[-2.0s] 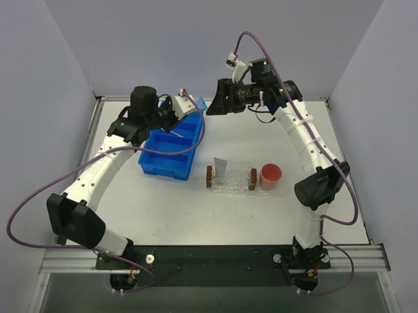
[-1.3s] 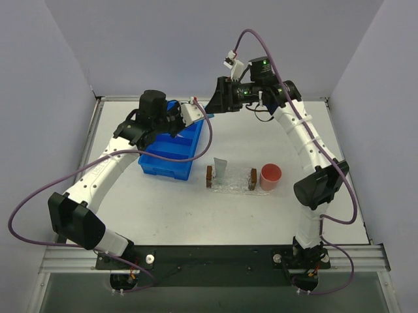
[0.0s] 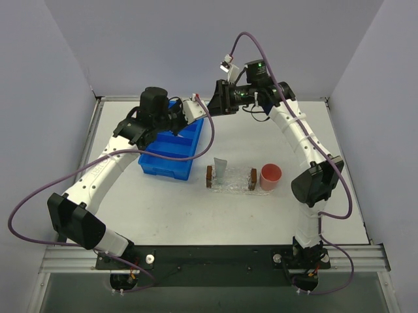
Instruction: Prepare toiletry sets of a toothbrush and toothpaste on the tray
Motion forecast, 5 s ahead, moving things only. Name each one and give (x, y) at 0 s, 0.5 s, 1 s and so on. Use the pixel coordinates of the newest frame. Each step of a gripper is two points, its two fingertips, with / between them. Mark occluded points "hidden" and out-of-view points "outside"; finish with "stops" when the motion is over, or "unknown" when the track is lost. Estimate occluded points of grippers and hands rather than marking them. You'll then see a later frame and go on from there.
blue toothpaste tube: (204, 115) (204, 115) (204, 115) (210, 116) (229, 122) (244, 134) (242, 151) (240, 156) (237, 160) (235, 164) (234, 166)
robot's left gripper: (191, 116)/(193, 121) (192, 117)/(194, 122) (191, 115)/(195, 125) (189, 112)/(197, 130) (172, 117)/(186, 133) (168, 125)/(183, 138) (163, 124)/(179, 136) (160, 122)/(176, 133) stops
robot's right gripper: (203, 115)/(206, 115) (203, 115)/(205, 115) (204, 116)/(204, 116) (211, 114)/(212, 114) (240, 116)/(240, 116) (256, 134)/(257, 133) (248, 147)/(248, 147) (244, 152)/(244, 151) (241, 157)/(241, 157) (237, 159)/(238, 158) (236, 163)/(237, 162)

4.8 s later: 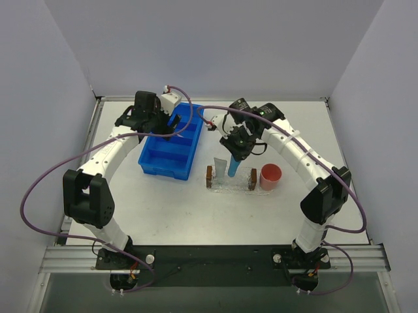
robot's right gripper: (236, 160)/(236, 160) (236, 162)/(237, 162) (236, 162)/(236, 162) (235, 164)/(236, 164) (234, 167)/(234, 166) (234, 168)/(234, 168) (234, 170)/(234, 169) (233, 171)/(235, 167) (230, 163)/(234, 156) (234, 156)/(239, 148) (237, 136)/(243, 129)

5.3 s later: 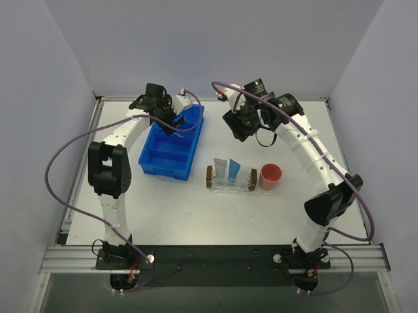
blue compartment bin: (172, 140) (170, 145) (169, 149) (168, 154) (167, 158) (168, 159) (168, 159) (168, 159) (168, 159) (168, 159) (172, 158)
pink toothbrush: (172, 132) hidden hidden hidden (168, 149) hidden hidden hidden (172, 151) stops
robot's left gripper: (166, 116)/(176, 131) (168, 120)/(175, 135) (168, 127)/(172, 142) (167, 137)/(170, 152) (168, 141)/(168, 153) (169, 143)/(167, 155) (170, 144)/(166, 156) (171, 146)/(167, 156) (171, 147)/(168, 155) (170, 149)/(169, 151) (171, 149)/(171, 152)
robot's right gripper: (236, 136)/(242, 129) (237, 137)/(243, 131) (237, 137)/(243, 131) (237, 138)/(243, 133) (235, 138)/(241, 134) (236, 137)/(241, 133) (236, 138)/(241, 135) (236, 139)/(241, 136) (236, 140)/(242, 136) (235, 142)/(240, 138) (235, 144)/(239, 140)

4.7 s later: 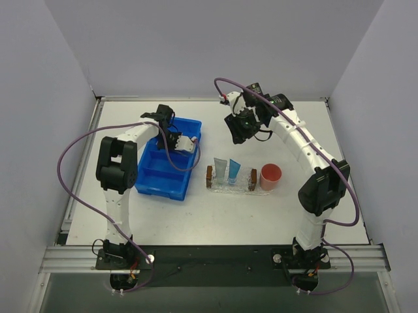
pink toothbrush: (172, 151) (173, 150) (174, 148) (174, 143) (173, 136) (176, 126) (185, 117) (198, 103) (205, 98) (207, 100) (209, 98)
robot's left gripper: (171, 148)/(170, 151) (171, 149)/(170, 150) (171, 147)/(170, 148) (170, 142)/(169, 143) (168, 135)/(167, 137) (167, 128)/(167, 130) (180, 118)/(180, 120) (195, 98)/(196, 100) (204, 103)/(205, 105) (206, 103)/(207, 104) (207, 101)/(208, 103)
robot's right gripper: (234, 143)/(239, 139) (234, 144)/(239, 140) (234, 144)/(238, 140) (233, 145)/(237, 141) (232, 144)/(236, 141) (230, 131)/(234, 127) (221, 124)/(226, 120) (211, 98)/(217, 94) (208, 85)/(213, 82) (208, 88)/(212, 87) (210, 87)/(211, 86)

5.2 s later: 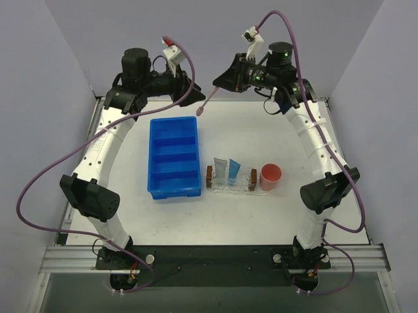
pink toothbrush: (211, 95) (216, 76) (219, 60) (215, 48) (206, 52) (202, 59) (199, 62) (193, 68) (187, 73) (186, 74) (184, 72)
robot's left gripper: (200, 88)/(206, 96) (196, 79)/(201, 82) (196, 71)/(199, 71) (195, 70)/(197, 66) (196, 66)/(197, 59) (196, 71)/(195, 57) (196, 73)/(195, 58) (194, 71)/(194, 59) (192, 70)/(191, 63) (189, 67)/(189, 63) (189, 63)/(189, 60)
robot's right gripper: (214, 83)/(214, 83) (219, 62)/(220, 62) (225, 48)/(226, 48) (222, 35)/(223, 34) (207, 44)/(208, 44) (203, 50)/(204, 50) (198, 56)/(199, 55) (192, 67)/(193, 66) (189, 74)/(190, 73) (189, 77)/(190, 76) (186, 87)/(195, 80)

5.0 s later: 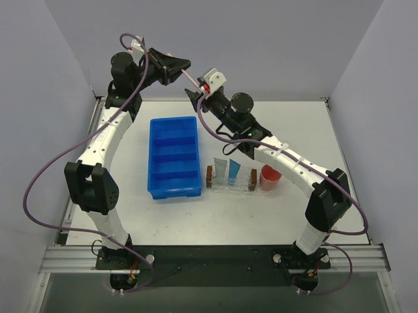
pink toothbrush: (184, 72) (185, 67) (190, 68) (195, 69) (197, 66) (198, 58) (200, 55) (202, 53) (203, 52) (207, 61) (209, 72)
robot's left gripper: (189, 63)/(189, 60) (190, 57)/(192, 55) (200, 62)/(202, 62) (203, 61)/(205, 61) (203, 59)/(206, 60) (203, 62)/(212, 64) (207, 66)/(212, 68) (209, 66)/(211, 66) (211, 66)/(213, 67) (212, 68)/(214, 69) (215, 85)/(217, 87)
robot's right gripper: (187, 88)/(196, 80) (199, 92)/(209, 82) (200, 96)/(209, 87) (199, 96)/(205, 90) (204, 89)/(204, 89) (204, 81)/(205, 81) (206, 80)/(207, 80) (207, 80)/(208, 79) (205, 82)/(211, 78) (219, 94)/(232, 86) (234, 88)/(248, 79)

